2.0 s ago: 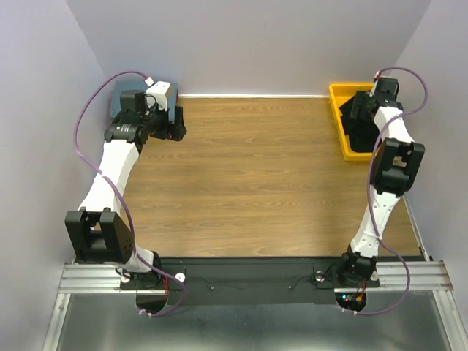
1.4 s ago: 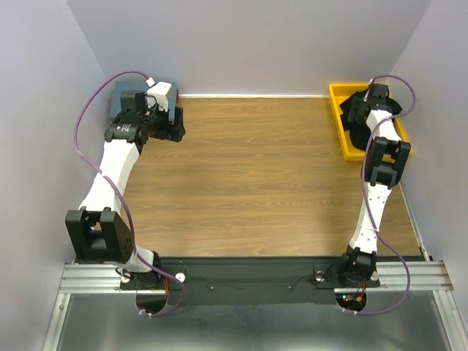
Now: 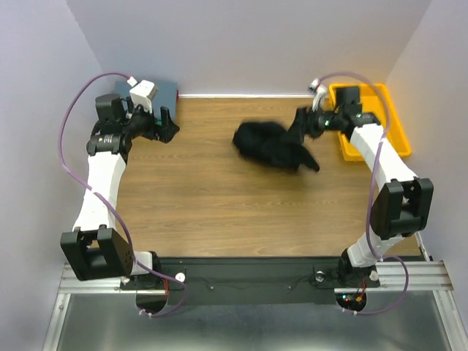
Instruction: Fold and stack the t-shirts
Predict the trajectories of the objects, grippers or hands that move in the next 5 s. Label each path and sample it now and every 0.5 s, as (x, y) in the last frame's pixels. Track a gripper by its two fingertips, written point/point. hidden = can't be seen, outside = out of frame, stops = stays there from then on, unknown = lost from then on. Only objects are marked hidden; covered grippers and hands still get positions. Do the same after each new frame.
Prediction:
black t-shirt: (273, 146) (267, 166) (267, 166) (266, 165) (262, 161) (256, 151) (249, 133) (240, 117) (256, 160) (268, 170) (268, 170)
left gripper: (170, 142)/(165, 108) (199, 177)/(212, 152) (246, 190)/(263, 172) (244, 175)/(255, 164) (218, 154)/(220, 152) (200, 136)/(202, 133) (200, 114)/(202, 112) (201, 101)/(202, 98) (220, 177)/(229, 168) (189, 166)/(205, 151) (171, 158)/(191, 144)
right gripper: (294, 135)/(298, 110) (303, 174)/(299, 144) (307, 180)/(300, 152) (310, 176)/(305, 157) (310, 162)/(309, 159) (307, 130)/(306, 127) (315, 99)/(314, 96) (325, 78)/(324, 74) (332, 143)/(323, 129) (321, 181)/(303, 161) (300, 206)/(279, 191)

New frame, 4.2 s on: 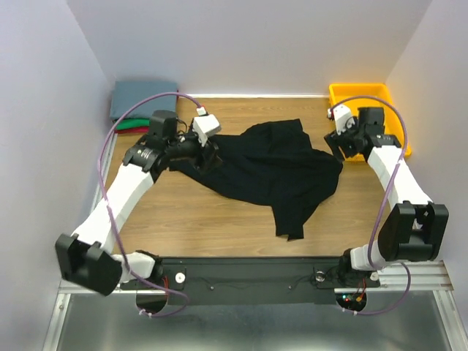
left gripper: (206, 173)/(221, 159) (174, 159)/(192, 143) (171, 158)/(191, 146) (169, 158)/(188, 148) (171, 163)/(190, 158) (181, 172)/(202, 174) (178, 174)/(195, 180) (168, 182)/(193, 188) (186, 190)/(211, 197) (197, 188)/(220, 198) (186, 189)/(206, 197)
right gripper: (340, 161)/(326, 138) (304, 198)/(284, 180) (299, 212)/(277, 199) (299, 218)/(276, 207) (301, 217)/(279, 207) (303, 219)/(282, 209) (306, 218)/(285, 208) (311, 212)/(290, 203) (312, 214)/(291, 206) stops

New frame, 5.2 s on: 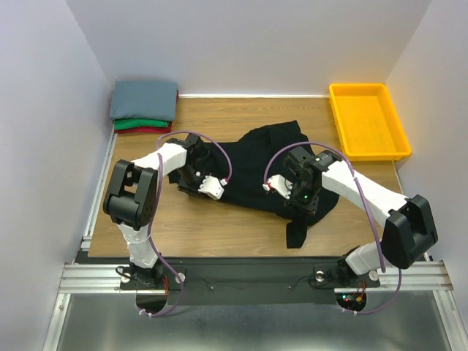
black t-shirt: (267, 175) (267, 176) (266, 170) (245, 117) (192, 108) (206, 137) (252, 181) (260, 197) (256, 194) (249, 192) (249, 192)
left gripper: (180, 190)/(199, 197) (182, 191)/(189, 194) (170, 165)/(175, 166) (189, 75)/(192, 75) (159, 64)/(161, 64) (184, 147)/(187, 147) (194, 210)/(197, 210) (168, 178)/(171, 177) (163, 175)/(168, 173) (142, 196)/(155, 189) (219, 152)/(239, 141)
right gripper: (312, 216)/(291, 208) (308, 215)/(299, 211) (314, 203)/(309, 201) (320, 78)/(317, 75) (346, 68)/(339, 50) (316, 111)/(308, 85) (297, 143)/(289, 117) (292, 162)/(279, 139) (302, 166)/(288, 143) (307, 167)/(294, 143) (317, 159)/(313, 132)

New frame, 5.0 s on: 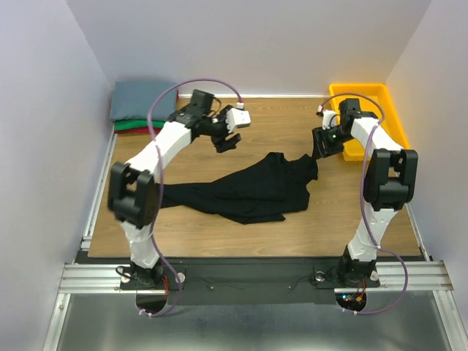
black t-shirt: (249, 192) (249, 192) (249, 192) (249, 190) (249, 181) stops
left gripper: (219, 152)/(239, 141) (242, 164)/(258, 153) (255, 165)/(270, 156) (257, 160)/(260, 159) (229, 143)/(231, 141) (216, 146)/(226, 145) (215, 151)/(225, 148) (217, 150)/(227, 148) (220, 146)/(228, 146) (218, 149)/(221, 148) (188, 146)/(191, 144)
right gripper: (317, 159)/(313, 132) (312, 160)/(309, 133) (310, 160)/(309, 134) (315, 163)/(313, 158) (317, 172)/(315, 169) (318, 172)/(313, 146) (300, 143)/(305, 118) (295, 153)/(295, 138) (296, 154)/(295, 144) (303, 158)/(301, 156) (311, 159)/(309, 157)

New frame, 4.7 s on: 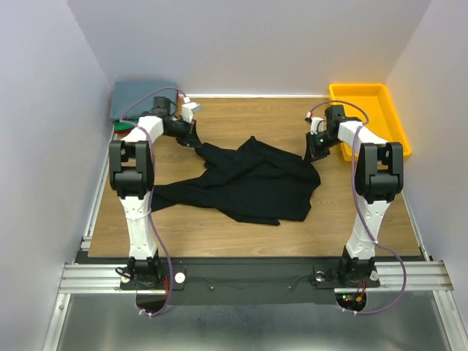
black t-shirt: (249, 184) (248, 183) (244, 181) (240, 184) (238, 190) (238, 190) (235, 192) (233, 195) stops
left gripper: (198, 147)/(201, 146) (178, 145)/(181, 143) (171, 145)/(174, 144) (162, 150)/(165, 148) (161, 156)/(164, 153) stops
right gripper: (309, 161)/(306, 159) (314, 158)/(312, 156) (320, 161)/(318, 159) (326, 171)/(320, 160) (312, 159)/(312, 134) (304, 164)/(300, 140) (299, 173)/(294, 148) (294, 180)/(289, 153) (288, 189)/(284, 159) (298, 195)/(286, 171) (288, 193)/(285, 163)

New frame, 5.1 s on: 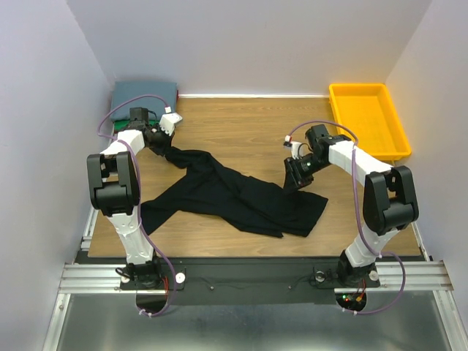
black t-shirt: (230, 197) (230, 197) (230, 197) (230, 197) (237, 184) (244, 134) (263, 117) (274, 163) (257, 195) (251, 182) (248, 172)
left gripper: (163, 154)/(166, 152) (163, 154)/(166, 152) (163, 154)/(166, 152) (164, 154)/(167, 152) (159, 126)/(162, 124) (140, 84)/(142, 80) (107, 98)/(112, 101) (110, 91)/(115, 94) (157, 133)/(160, 130) (166, 124)/(172, 118) (168, 115)/(177, 108)
right gripper: (287, 192)/(285, 162) (299, 198)/(292, 169) (297, 198)/(289, 173) (294, 195)/(292, 189) (314, 137)/(313, 133) (349, 76)/(349, 71) outside (426, 20)/(423, 18) (327, 100)/(325, 96) (307, 109)/(301, 96) (298, 115)/(289, 94)

